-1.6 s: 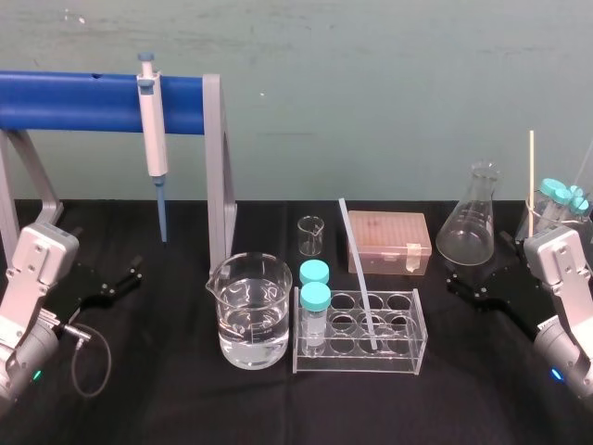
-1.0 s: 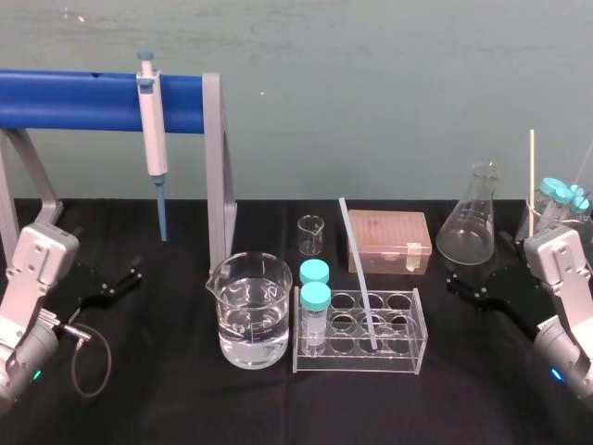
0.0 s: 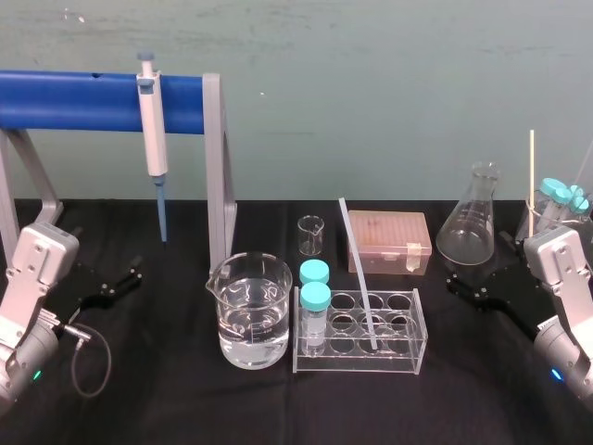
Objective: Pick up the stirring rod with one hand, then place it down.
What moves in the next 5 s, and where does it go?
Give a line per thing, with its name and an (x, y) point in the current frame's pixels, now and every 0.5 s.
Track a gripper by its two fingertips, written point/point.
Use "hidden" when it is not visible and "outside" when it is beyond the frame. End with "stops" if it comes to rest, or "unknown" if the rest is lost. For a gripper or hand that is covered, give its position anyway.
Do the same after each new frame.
white stirring rod: (359, 273) (359, 273) (359, 273) (359, 273) (359, 273) (358, 272) (358, 269) (358, 267) (362, 259) (377, 222) (407, 159)
robot's right gripper: (446, 263)/(497, 237) (444, 234)/(495, 219) (360, 218)/(403, 208) (322, 238)/(364, 223) (317, 241)/(359, 227) (322, 238)/(354, 228) (334, 235)/(346, 231) (340, 230)/(344, 229) (345, 229)/(349, 226) (358, 189)/(363, 186) (400, 112)/(405, 109)

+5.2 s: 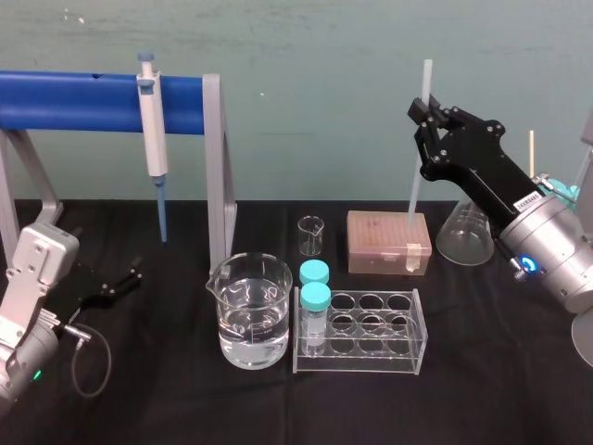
white stirring rod: (420, 145) (423, 148) (423, 157) (421, 162) (419, 167) (417, 171) (416, 173) (408, 182) (390, 211) (379, 232) (374, 240)
robot's right gripper: (411, 103)/(416, 101) (414, 108)/(419, 106) (413, 116)/(418, 114) (411, 122)/(416, 120) (408, 127)/(413, 125) (407, 130)/(412, 128) (406, 131)/(411, 129) (401, 138)/(405, 136) (374, 176)/(377, 173) (363, 197)/(367, 194) (359, 203)/(363, 201)

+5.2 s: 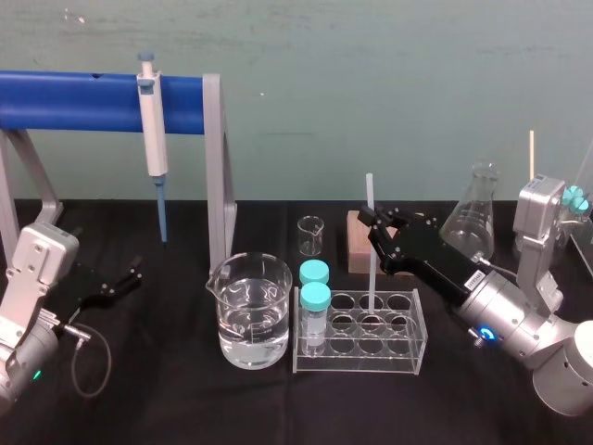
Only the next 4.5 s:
white stirring rod: (372, 244) (371, 259) (372, 270) (366, 272) (360, 275) stops
robot's right gripper: (359, 209)/(362, 207) (359, 224)/(362, 222) (358, 235)/(362, 233) (354, 235)/(363, 230) (343, 239)/(369, 222) (340, 241)/(378, 217) (427, 222)/(475, 214) (436, 233)/(484, 226) stops

